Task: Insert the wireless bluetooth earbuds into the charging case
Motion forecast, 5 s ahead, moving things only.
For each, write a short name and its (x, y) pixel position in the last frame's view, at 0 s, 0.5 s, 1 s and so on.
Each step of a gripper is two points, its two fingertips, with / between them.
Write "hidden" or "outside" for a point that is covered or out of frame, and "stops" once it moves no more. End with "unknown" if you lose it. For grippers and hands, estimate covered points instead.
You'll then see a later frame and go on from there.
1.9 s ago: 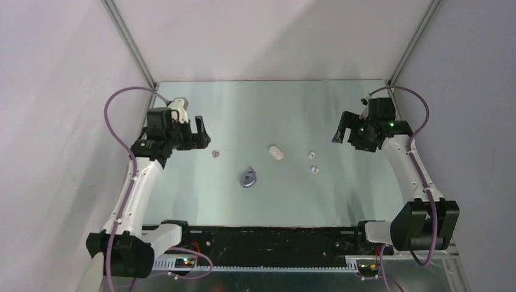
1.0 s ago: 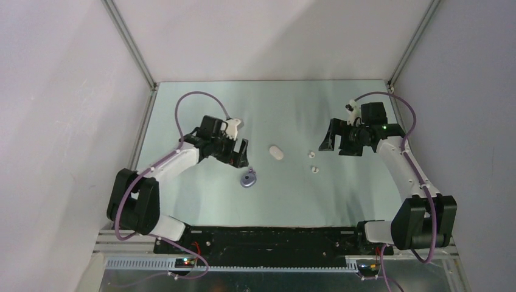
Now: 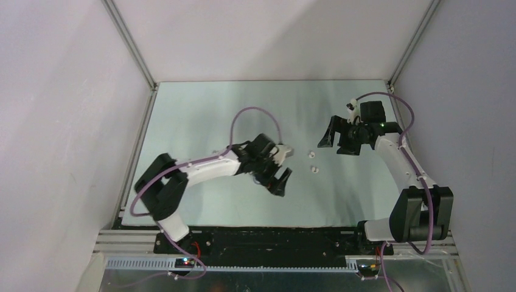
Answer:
purple charging case: (260, 177) (260, 177) (260, 178) (260, 178) (260, 182) (260, 183) (262, 179) (268, 118) (265, 116) (264, 117) (263, 122)
robot's left gripper: (270, 182)/(283, 194) (243, 142)/(259, 150) (199, 155)/(217, 151) (191, 155)/(208, 149) (187, 154)/(203, 146) (187, 152)/(203, 145) (197, 151)/(213, 145) (236, 112)/(250, 117) (257, 110)/(267, 121) (262, 113)/(269, 122) (265, 120)/(267, 123)
robot's right gripper: (319, 145)/(337, 151) (307, 163)/(318, 153) (278, 186)/(272, 170) (270, 185)/(262, 169) (267, 187)/(261, 176) (267, 191)/(260, 175) (266, 185)/(262, 174) (268, 124)/(274, 110) (264, 123)/(271, 109) (261, 124)/(269, 110) (263, 140)/(273, 114)

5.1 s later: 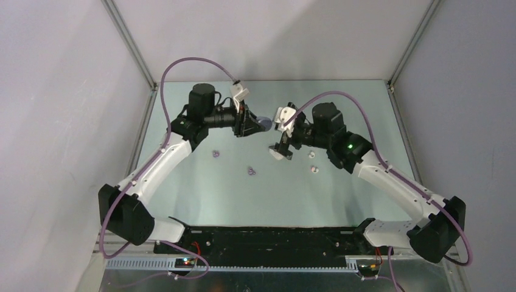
purple charging case: (263, 123) (252, 134) (253, 136) (252, 138) (253, 139) (259, 135) (260, 133) (261, 129) (262, 127) stops
robot's left gripper: (263, 123)/(265, 127) (251, 132)/(253, 139) (252, 135)/(253, 141) (252, 137)/(253, 144) (251, 135)/(253, 146) (250, 125)/(256, 142) (258, 131)/(261, 137) stops
robot's right gripper: (270, 146)/(278, 120) (266, 150)/(268, 131) (256, 144)/(257, 128) (253, 142)/(253, 133) (253, 139)/(253, 137) (262, 135)/(263, 132) (262, 132)/(263, 128) (263, 129)/(264, 126) (269, 121)/(272, 114) (271, 116)/(276, 106) (269, 125)/(272, 113)

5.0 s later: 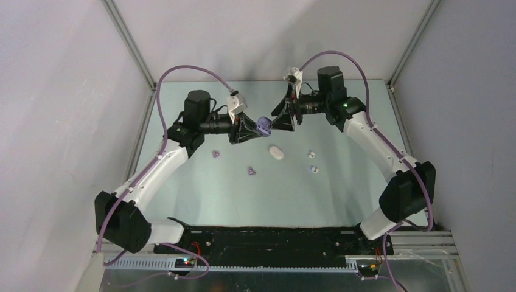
purple charging case: (264, 126) (263, 124) (261, 123) (260, 123) (255, 124) (244, 127) (232, 130) (218, 134) (206, 134) (197, 129) (193, 126)
robot's left gripper: (260, 128)/(261, 134) (260, 127)/(261, 132) (260, 124)/(263, 133) (261, 123)/(264, 131) (261, 126)/(263, 130) (244, 131)/(246, 136) (232, 134)/(234, 140) (220, 138)/(224, 142) (207, 138)/(211, 141) (200, 134)/(205, 136) (196, 129)/(201, 131)
robot's right gripper: (269, 126)/(272, 114) (268, 124)/(268, 122) (267, 124)/(268, 122) (267, 123)/(267, 121) (266, 126)/(269, 117) (280, 131)/(285, 117) (265, 147)/(270, 136) (259, 160)/(261, 152) (251, 161)/(252, 158) (244, 157)/(246, 152) (247, 168)/(248, 163)

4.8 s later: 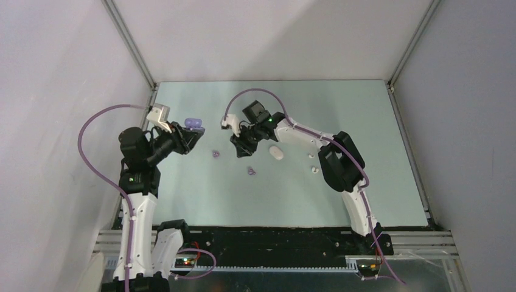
purple earbud: (251, 170) (251, 170) (251, 170) (251, 170) (263, 170) (273, 173) (278, 175) stops
robot's right gripper: (238, 156)/(240, 152) (253, 172)/(252, 165) (250, 171)/(248, 163) (252, 173)/(250, 169) (262, 170)/(262, 169) (282, 169)/(284, 168) (278, 174)/(291, 165) (280, 167)/(281, 162) (277, 168)/(277, 163) (279, 174)/(278, 168) (280, 173)/(280, 170)

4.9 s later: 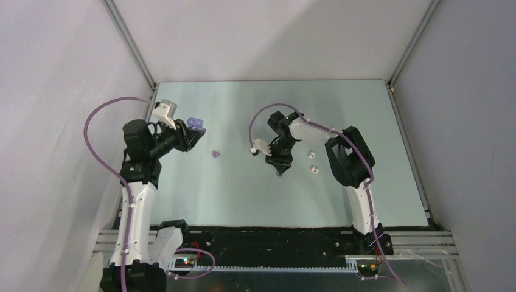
purple earbud: (279, 173) (285, 175) (281, 177) (282, 177) (283, 177) (283, 177) (282, 178) (282, 179) (282, 179) (283, 185) (283, 176)
robot's right gripper: (280, 173)/(280, 169) (288, 171)/(288, 170) (285, 175)/(296, 168) (285, 166)/(287, 162) (283, 177)/(285, 174) (283, 179)/(284, 176) (286, 176)/(288, 174) (283, 177)/(285, 174) (283, 178)/(283, 176) (283, 183)/(283, 183) (285, 179)/(285, 179)

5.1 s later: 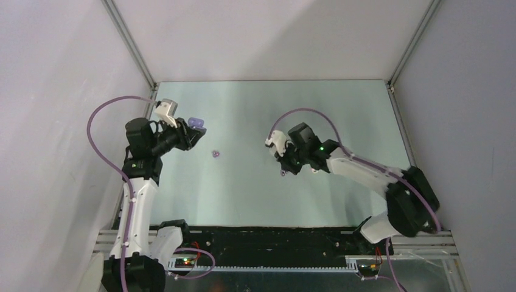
purple charging case: (197, 125) (222, 120) (238, 113) (239, 108) (240, 106) (241, 107) (241, 106) (240, 106) (237, 106) (213, 107) (179, 112)
purple earbud: (283, 173) (268, 132) (258, 107) (252, 102) (245, 104) (241, 107) (239, 109) (238, 109) (236, 109) (212, 110) (178, 116)
robot's left gripper: (199, 130)/(203, 131) (223, 127)/(227, 130) (240, 117)/(244, 120) (244, 111)/(248, 114) (245, 110)/(250, 113) (245, 110)/(250, 113) (245, 110)/(251, 114) (244, 109)/(249, 112) (244, 110)/(249, 113) (216, 106)/(222, 108) (181, 118)/(188, 118)
robot's right gripper: (282, 168)/(282, 168) (270, 129)/(270, 129) (261, 100)/(261, 100) (256, 92)/(256, 92) (249, 98)/(249, 98) (244, 102)/(244, 102) (242, 103)/(242, 103) (240, 105)/(240, 105) (241, 109)/(244, 106) (266, 109)/(276, 100) (233, 142)/(236, 135)

